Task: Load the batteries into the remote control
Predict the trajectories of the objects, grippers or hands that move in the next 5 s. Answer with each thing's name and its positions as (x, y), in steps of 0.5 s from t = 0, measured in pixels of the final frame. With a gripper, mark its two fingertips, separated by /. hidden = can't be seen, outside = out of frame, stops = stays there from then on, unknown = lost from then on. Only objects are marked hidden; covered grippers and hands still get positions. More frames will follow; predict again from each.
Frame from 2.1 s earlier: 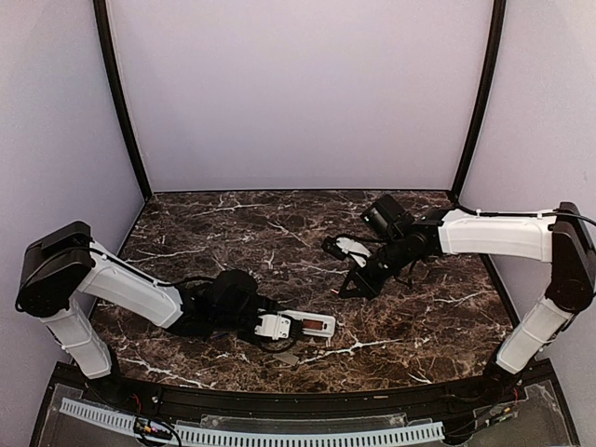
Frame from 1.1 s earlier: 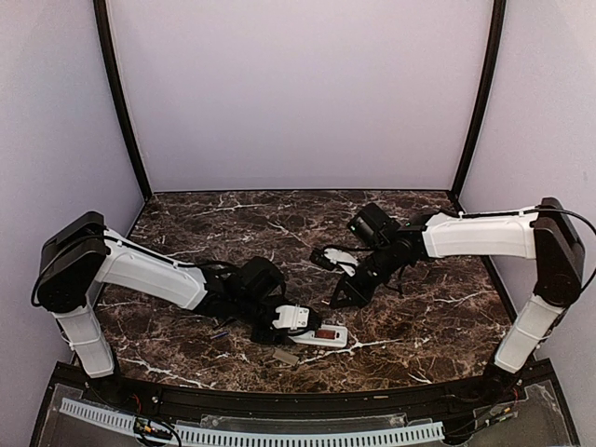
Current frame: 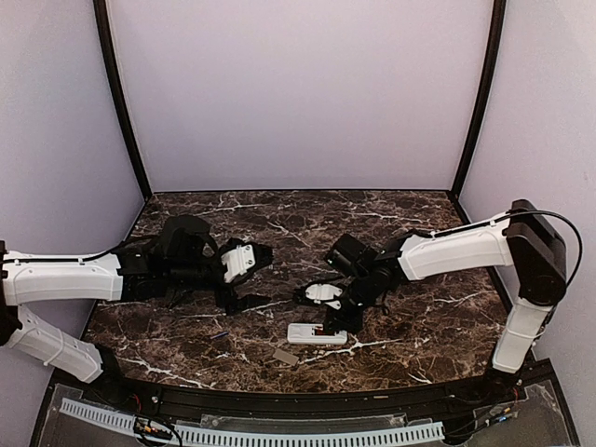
robot's left gripper: (261, 259)/(270, 299) (257, 256)/(267, 295) (257, 257)/(266, 297) (257, 258)/(266, 297) (256, 259)/(265, 299) (256, 259)/(265, 298) (256, 261)/(264, 300) (247, 269)/(256, 304) (216, 309)/(223, 338) (214, 324)/(220, 343) (220, 339)/(221, 342)
robot's right gripper: (325, 331)/(326, 330) (321, 333)/(322, 327) (324, 336)/(325, 326) (322, 333)/(323, 321) (325, 327)/(326, 316) (325, 330)/(325, 323) (325, 330)/(326, 321) (325, 323)/(327, 311) (341, 285)/(347, 273) (347, 287)/(354, 275) (346, 285)/(353, 273)

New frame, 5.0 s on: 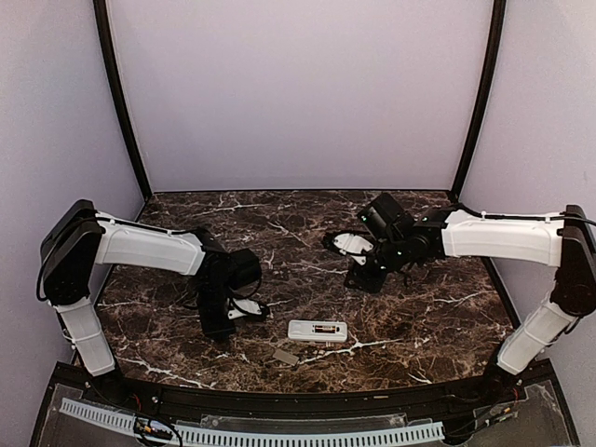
blue-purple battery: hidden hidden (252, 222) (267, 201) (274, 193) (281, 193) hidden hidden hidden (287, 188) (286, 172)
robot's left gripper: (220, 339)/(221, 342) (244, 277)/(246, 279) (257, 227)/(258, 231) (270, 203)/(270, 206) (275, 191)/(276, 194) (284, 201)/(286, 204) (283, 199)/(285, 202) (282, 202)/(284, 204) (277, 201)/(286, 212) (280, 195)/(293, 220) (284, 175)/(290, 186)
robot's right gripper: (346, 285)/(353, 272) (349, 264)/(357, 251) (318, 215)/(322, 195) (284, 219)/(287, 200) (291, 212)/(297, 191) (277, 185)/(291, 177) (275, 190)/(286, 185) (275, 194)/(281, 191) (278, 196)/(280, 195) (294, 158)/(295, 157) (292, 160)/(292, 159)

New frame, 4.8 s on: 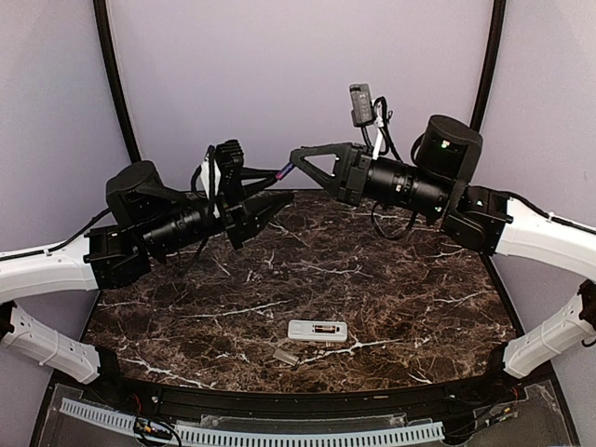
blue-purple battery: (285, 170) (289, 177) (296, 206) (296, 221) (295, 226) (301, 236) (319, 288) (327, 319) (325, 325) stops
robot's left gripper: (282, 175)/(292, 193) (285, 178)/(287, 181) (288, 208)/(290, 212) (293, 223)/(294, 226) (294, 224)/(295, 227) (292, 216)/(300, 247) (297, 304)/(295, 343) (296, 317)/(294, 345) (297, 321)/(295, 345) stops
robot's right gripper: (292, 155)/(293, 155) (293, 161)/(294, 160) (307, 173)/(323, 172) (304, 215)/(309, 215) (305, 223)/(307, 223) (307, 231)/(307, 231) (335, 305)/(336, 306) (331, 317)/(332, 317) (332, 323)/(333, 323) (334, 328)/(335, 328) (328, 330)/(329, 330)

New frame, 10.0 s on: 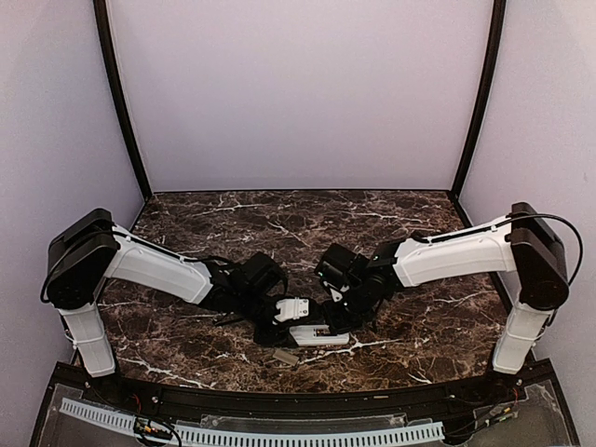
gray battery cover: (286, 357) (286, 357) (286, 357) (286, 357) (286, 357) (286, 357) (285, 357) (287, 359) (292, 337) hidden hidden
robot's left gripper: (296, 328)/(295, 346) (296, 327)/(295, 345) (296, 326)/(295, 345) (296, 326)/(295, 344) (292, 296)/(293, 324) (255, 250)/(270, 282) (253, 250)/(270, 282) (253, 251)/(269, 283) (252, 252)/(267, 282) (274, 258)/(276, 283) (284, 269)/(291, 275)
robot's right gripper: (333, 333)/(333, 333) (334, 329)/(338, 327) (332, 328)/(332, 328) (330, 329)/(330, 329) (315, 327)/(326, 321) (295, 375)/(307, 355) (289, 370)/(297, 356) (293, 367)/(296, 360) (299, 348)/(302, 340) (316, 297)/(318, 288) (312, 286)/(313, 276)

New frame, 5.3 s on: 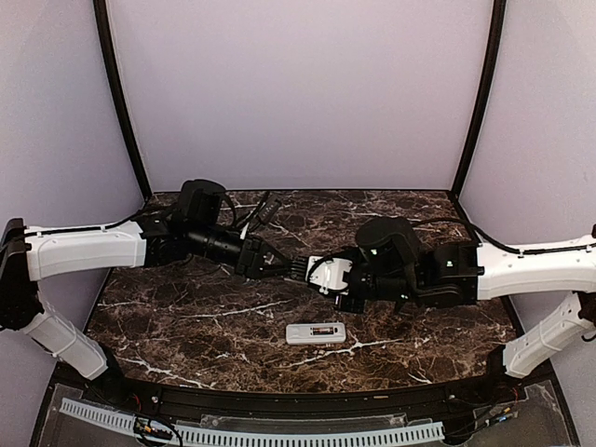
gray battery cover: hidden hidden hidden (291, 237) (293, 218) (298, 219) (297, 223) (303, 252) (323, 305) (323, 321) (322, 327)
robot's left gripper: (290, 264)/(294, 269) (292, 266)/(294, 268) (293, 269)/(293, 269) (287, 248)/(288, 249) (284, 215)/(284, 215) (289, 217)/(289, 218) (290, 219)/(290, 219) (272, 217)/(281, 242) (281, 293)/(282, 326) (287, 315)/(286, 349) (290, 323)/(290, 352)
robot's right gripper: (310, 283)/(312, 274) (306, 279)/(307, 269) (304, 274)/(306, 266) (307, 254)/(321, 225) (304, 235)/(308, 225) (294, 226)/(294, 223) (294, 225)/(294, 225) (304, 244)/(304, 244) (327, 315)/(327, 315) (325, 324)/(325, 324) (323, 324)/(323, 324)

